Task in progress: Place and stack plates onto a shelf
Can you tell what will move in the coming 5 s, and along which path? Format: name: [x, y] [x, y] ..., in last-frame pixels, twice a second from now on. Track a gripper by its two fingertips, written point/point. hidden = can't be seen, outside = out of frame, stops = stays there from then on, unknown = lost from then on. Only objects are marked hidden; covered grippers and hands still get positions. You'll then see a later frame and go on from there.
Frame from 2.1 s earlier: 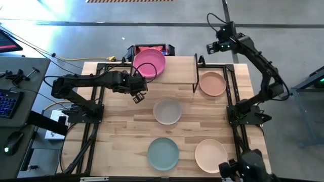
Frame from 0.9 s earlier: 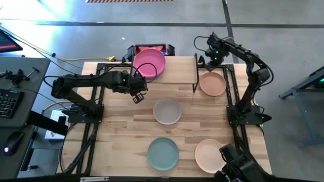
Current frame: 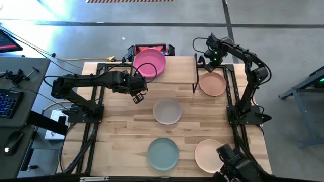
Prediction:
robot's right gripper: [212, 69]/[214, 67] [209, 71]/[211, 69] [209, 73]/[211, 71] [210, 73]/[211, 71] [211, 74]/[212, 71] [211, 74]/[212, 72] [212, 73]/[212, 73] [215, 74]/[215, 74] [220, 71]/[220, 71] [219, 69]/[219, 69] [211, 71]/[213, 69]

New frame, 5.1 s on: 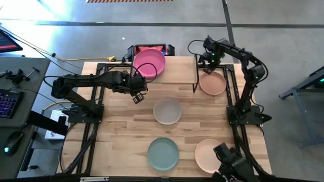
terracotta plate: [213, 83] [213, 83] [213, 83] [212, 83] [211, 83] [213, 83] [213, 82] [215, 80] [215, 78] stops
robot's right gripper: [211, 71]/[213, 68] [211, 73]/[213, 70] [212, 74]/[214, 71] [213, 75]/[214, 73] [217, 75]/[217, 75] [221, 74]/[221, 74] [222, 72]/[222, 72] [225, 70]/[225, 70] [226, 70]/[226, 70] [225, 69]/[225, 69] [223, 66]/[223, 66]

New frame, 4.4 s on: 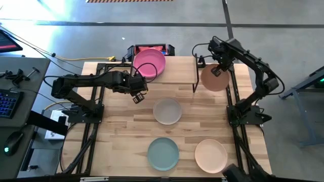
terracotta plate: [215, 77] [214, 76] [214, 75] [215, 71] [216, 67] [210, 53] [197, 55] [186, 60] [182, 64] [181, 67] [181, 67]
robot's right gripper: [226, 69]/[226, 69] [224, 67]/[224, 67] [226, 68]/[226, 68] [229, 65]/[229, 65] [230, 62]/[230, 62] [229, 47]/[229, 47] [212, 51]/[212, 51] [200, 55]/[200, 55] [194, 58]/[194, 58] [192, 59]/[192, 59] [191, 57]/[191, 57]

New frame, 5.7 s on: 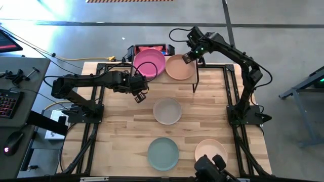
grey plate: [168, 111] [168, 111] [168, 111] [168, 111] [168, 111] [168, 111] [168, 111] [168, 111] [168, 116] [165, 122] [162, 120]
robot's left gripper: [137, 85]/[139, 87] [139, 91]/[142, 93] [147, 99]/[149, 102] [148, 107]/[150, 109] [151, 107]/[153, 109] [153, 107]/[156, 109] [153, 110]/[156, 111] [153, 111]/[156, 112] [155, 112]/[155, 112] [153, 115]/[153, 115] [151, 109]/[151, 109]
robot's right gripper: [190, 58]/[192, 57] [195, 64]/[197, 62] [188, 77]/[189, 75] [184, 91]/[186, 89] [187, 97]/[188, 96] [187, 101]/[188, 99] stops

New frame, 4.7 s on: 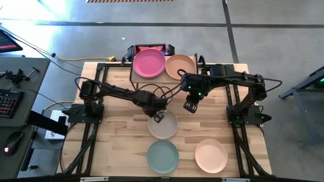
grey plate: [163, 124] [161, 117] [157, 111] [156, 109] [156, 106] [156, 104] [156, 103] [159, 105] [167, 103] [174, 92] [178, 79]
robot's left gripper: [152, 114]/[152, 114] [150, 106]/[150, 106] [146, 99]/[146, 99] [145, 98]/[145, 98] [145, 94]/[145, 94] [146, 91]/[146, 91] [146, 91]/[146, 91] [147, 92]/[149, 94] [148, 93]/[150, 96] [147, 90]/[149, 93] [147, 90]/[149, 93]
robot's right gripper: [187, 103]/[188, 100] [187, 103]/[189, 101] [186, 107]/[188, 104] [173, 102]/[176, 99] [170, 98]/[174, 95] [170, 96]/[171, 94] [170, 95]/[170, 95] [171, 96]/[171, 96] [179, 95]/[179, 95] [184, 83]/[184, 83] [189, 64]/[189, 64]

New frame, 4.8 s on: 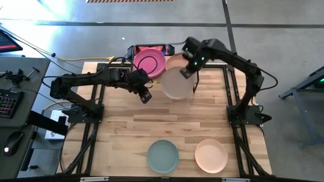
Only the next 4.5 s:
grey plate: [177, 83] [179, 74] [182, 65] stops
robot's left gripper: [147, 90]/[149, 93] [147, 89]/[149, 92] [146, 86]/[148, 89] [146, 85]/[148, 88] [146, 85]/[148, 88] [146, 85]/[148, 88] [146, 85]/[148, 88] [144, 89]/[146, 92] [144, 100]/[146, 103] [141, 115]/[142, 118]
robot's right gripper: [188, 73]/[188, 73] [195, 55]/[195, 55] [195, 58]/[195, 58] [192, 60]/[192, 60] [193, 60]/[193, 60] [191, 60]/[193, 59] [193, 59]/[195, 59] [193, 70]/[195, 69] [192, 97]/[193, 95] [196, 120]/[197, 118]

